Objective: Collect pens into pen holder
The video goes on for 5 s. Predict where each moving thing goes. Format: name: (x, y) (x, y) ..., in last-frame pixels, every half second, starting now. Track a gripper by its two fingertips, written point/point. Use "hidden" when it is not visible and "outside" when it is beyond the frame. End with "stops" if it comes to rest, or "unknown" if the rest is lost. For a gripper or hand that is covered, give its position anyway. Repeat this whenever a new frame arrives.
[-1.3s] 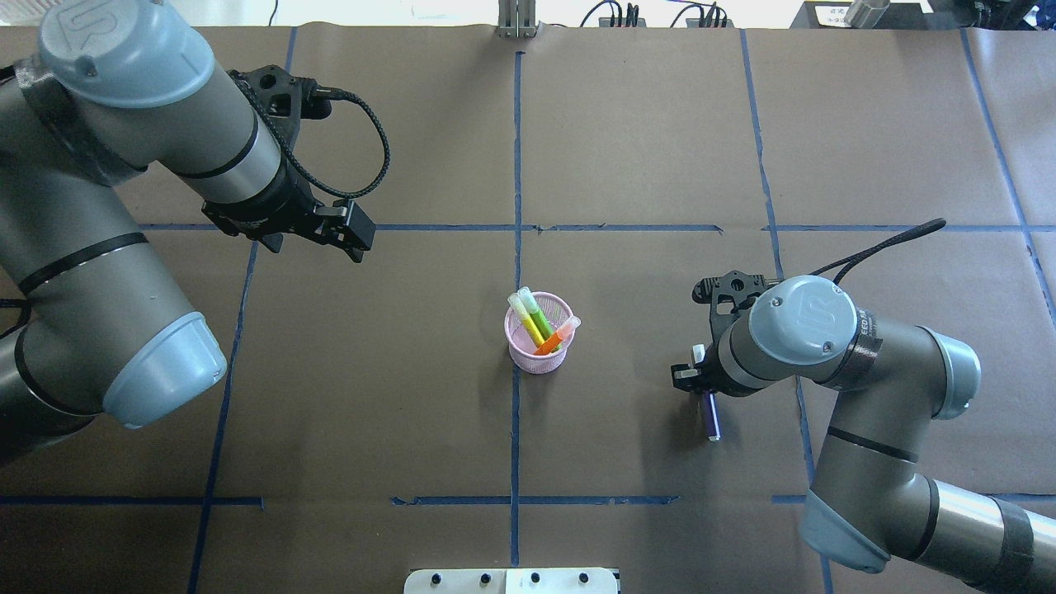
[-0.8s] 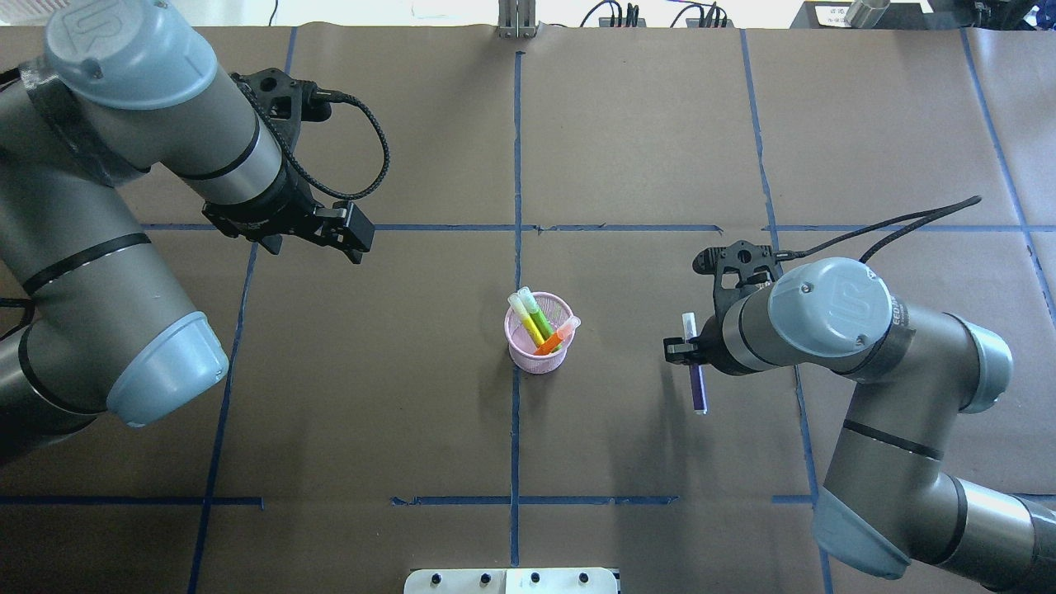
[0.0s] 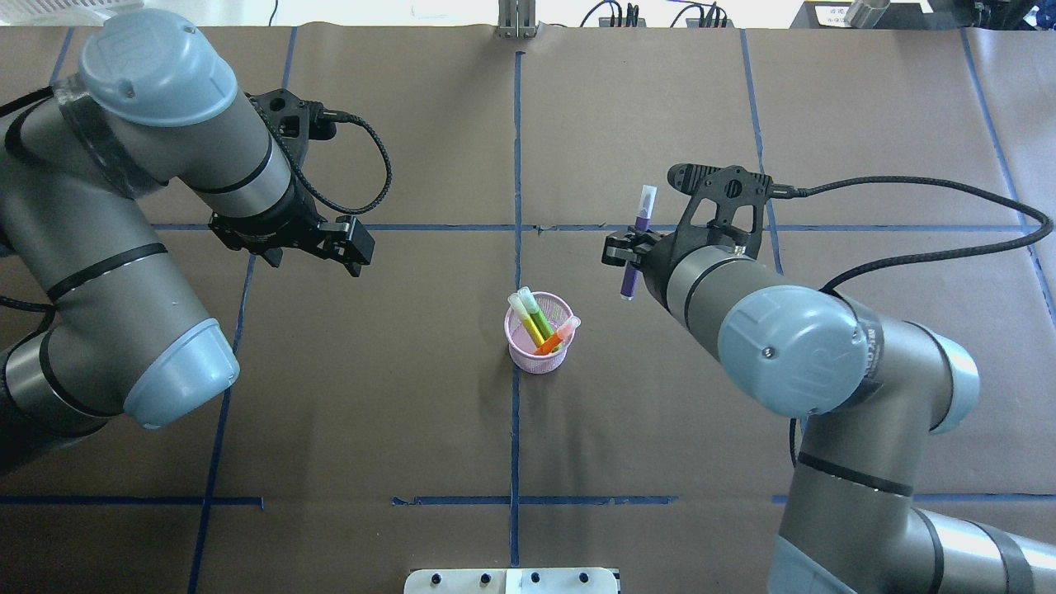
purple highlighter pen: (637, 241) (588, 233) (558, 258) (553, 277) (555, 287) (558, 297) (555, 306) (553, 315) stops
robot's left gripper: (282, 261)/(355, 270) (283, 262)/(355, 271) (283, 263)/(355, 272) (283, 263)/(355, 272) (283, 263)/(356, 272) (283, 263)/(356, 272) (284, 262)/(356, 271) (284, 263)/(356, 271) (282, 261)/(354, 270) (234, 240)/(305, 256) (70, 187)/(138, 211)
robot's right gripper: (631, 236)/(644, 238) (580, 233)/(593, 236) (546, 266)/(558, 269) (550, 287)/(562, 289) (554, 292)/(566, 294) (548, 291)/(569, 297) (518, 287)/(579, 302) (534, 278)/(602, 295) (589, 284)/(659, 290) (692, 241)/(763, 234) (885, 212)/(950, 189)

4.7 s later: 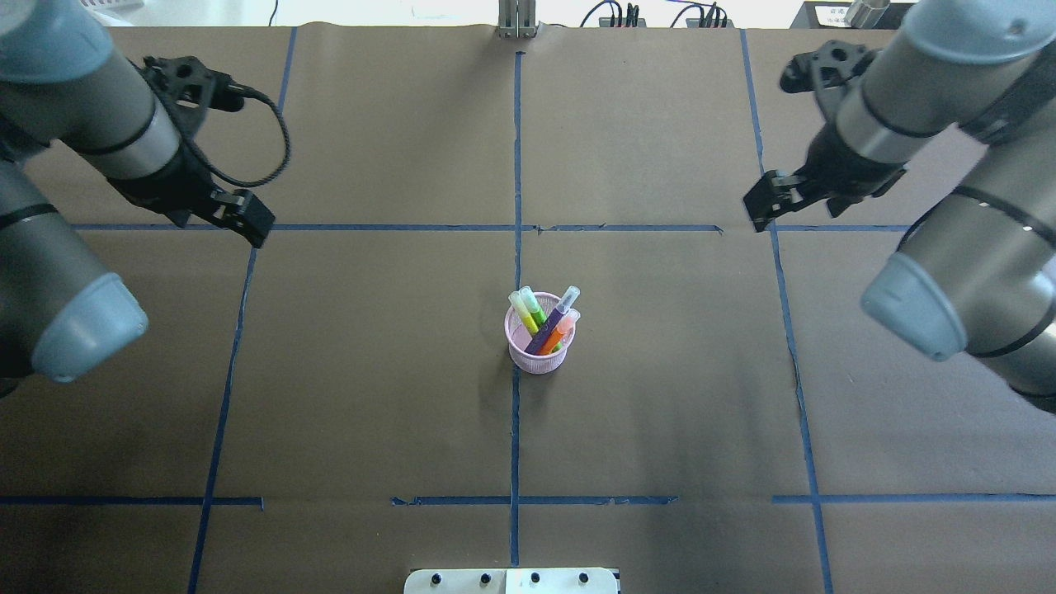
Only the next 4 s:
robot's left gripper: (188, 222)/(259, 241) outside/(49, 197) outside outside outside outside stops
robot's right gripper: (758, 227)/(827, 213) (969, 212)/(1033, 184) outside outside outside outside outside outside outside

